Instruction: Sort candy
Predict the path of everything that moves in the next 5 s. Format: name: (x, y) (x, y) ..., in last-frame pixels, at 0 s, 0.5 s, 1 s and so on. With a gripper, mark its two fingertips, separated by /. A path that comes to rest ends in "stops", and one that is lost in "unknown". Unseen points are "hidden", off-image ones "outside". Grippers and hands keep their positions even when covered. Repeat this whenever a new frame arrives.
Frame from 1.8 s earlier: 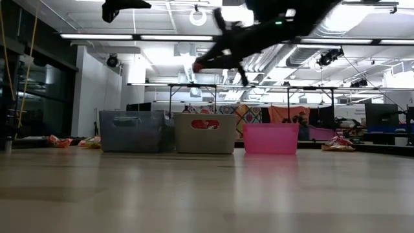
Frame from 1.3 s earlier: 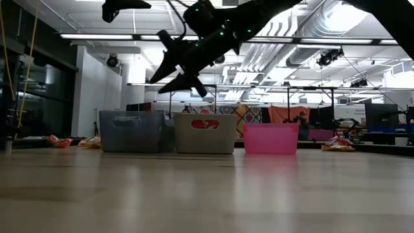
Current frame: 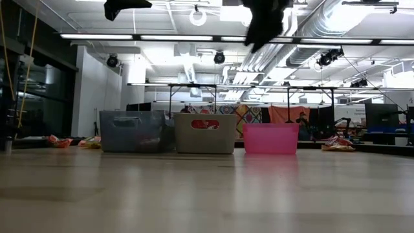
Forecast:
orange candy packet: hidden hidden hidden hidden hidden hidden (85, 42) (141, 80) hidden hidden hidden
robot's left gripper: (151, 6)/outside (154, 25)/(156, 1) outside outside outside outside (134, 48)/(134, 48) (144, 81)/(146, 79) (138, 56)/(142, 43) (139, 31)/(143, 16) (138, 44)/(142, 25)
robot's right gripper: (245, 46)/(252, 53) (297, 48)/(307, 69) (294, 47)/(303, 67) (294, 48)/(303, 67) (294, 48)/(303, 67) (294, 48)/(303, 67) (293, 49)/(303, 67) (291, 48)/(301, 66) (289, 43)/(299, 63) (286, 23)/(292, 50) (317, 8)/(324, 44)

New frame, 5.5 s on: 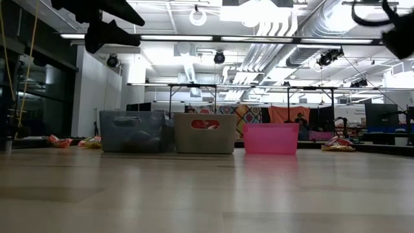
yellow candy packet: hidden hidden hidden (290, 60) (273, 76) hidden hidden hidden hidden hidden hidden
yellow candy packet: (338, 148) (338, 148) (338, 148) (338, 148) (338, 148) (338, 148) (338, 148) (338, 148) (336, 148) (327, 137) (296, 95)
robot's left gripper: (140, 44)/(144, 26) (139, 43)/(142, 24) (138, 45)/(141, 26) (139, 43)/(142, 24) (151, 23)/(154, 1) (151, 23)/(154, 0) (151, 21)/outside (151, 22)/outside (154, 28)/(158, 7) (154, 27)/(158, 4) (160, 10)/outside
robot's right gripper: outside outside outside (304, 59)/(305, 60) (264, 70)/(264, 71) (267, 95)/(274, 96) (292, 95)/(308, 96) (318, 128)/(338, 129) (329, 151)/(350, 149) (332, 152)/(333, 152) (290, 89)/(290, 89)

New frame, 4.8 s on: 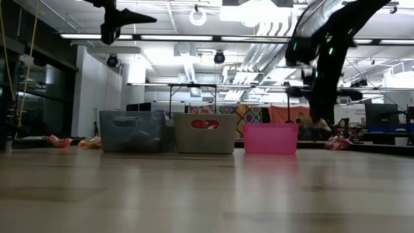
yellow candy packet: (315, 122) (267, 55) (257, 85) hidden hidden hidden hidden hidden hidden hidden hidden
yellow candy packet: (93, 144) (93, 144) (93, 144) (93, 144) (93, 144) (93, 144) (93, 144) (93, 144) (93, 143) (113, 101) (153, 64)
robot's left gripper: (157, 20)/outside (163, 4)/outside (165, 4)/outside (165, 3)/outside (166, 3)/outside (117, 70)/(128, 66) (99, 120)/(113, 117) (88, 139)/(104, 137) (90, 146)/(102, 145) (108, 109)/(109, 109) (154, 20)/(154, 20)
robot's right gripper: (315, 124)/(315, 124) (269, 56)/(269, 56) (257, 87)/(257, 87) (258, 99)/(266, 104) (237, 24)/(243, 43) (245, 7)/(250, 28) (245, 10)/(250, 31) (245, 13)/(250, 34) (245, 13)/(250, 34) (245, 12)/(250, 33) (245, 5)/(248, 27)

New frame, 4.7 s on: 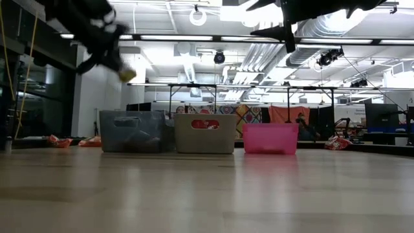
yellow candy packet: (126, 73) (171, 59) (215, 44) (255, 70) hidden hidden hidden hidden hidden hidden hidden
robot's left gripper: (127, 74)/(127, 74) (166, 15)/(166, 15) (208, 24)/(208, 24) (262, 70)/(263, 70) (266, 85)/(273, 77) (250, 59)/(258, 45) (191, 10)/outside (157, 13)/outside stops
robot's right gripper: (245, 12)/(250, 33) outside/(247, 22) outside/(249, 11) outside outside outside outside outside/(272, 6) outside outside outside

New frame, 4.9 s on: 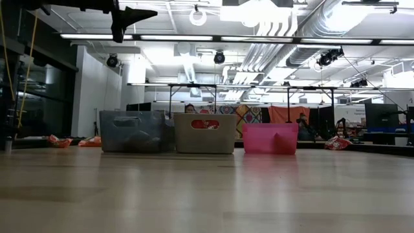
yellow candy packet: hidden hidden (252, 61) (254, 66) (257, 75) (268, 90) hidden hidden hidden hidden hidden
robot's left gripper: (157, 13)/outside (157, 12)/outside (157, 13)/outside (157, 13)/outside (157, 18)/outside (157, 20)/outside (157, 20)/outside (157, 17)/outside (156, 21)/outside (154, 29)/(155, 8) (154, 29)/(155, 8)
robot's right gripper: outside outside (286, 28)/(286, 30) (253, 69)/(254, 70) (256, 73)/(256, 73) (269, 96)/(276, 99) (244, 36)/(250, 51) outside/(254, 6) (260, 20)/(268, 40) outside outside

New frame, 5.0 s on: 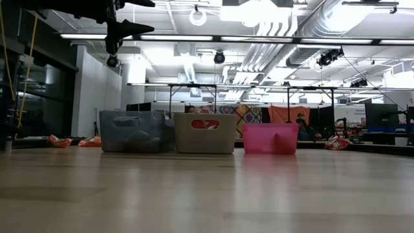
yellow candy packet: hidden hidden hidden hidden hidden hidden (240, 54) (261, 100) hidden hidden hidden
robot's left gripper: (154, 29)/(155, 8) (154, 29)/(155, 8) (154, 29)/(155, 8) (154, 30)/(155, 10) (157, 17)/outside (157, 17)/outside (157, 16)/outside (158, 10)/outside (158, 6)/outside (158, 7)/outside (154, 47)/(162, 33)
robot's right gripper: outside outside outside (285, 28)/(285, 29) outside outside (240, 51)/(240, 51) (260, 101)/(267, 103) (258, 102)/(270, 107) (243, 74)/(255, 83) (257, 44)/(267, 53)

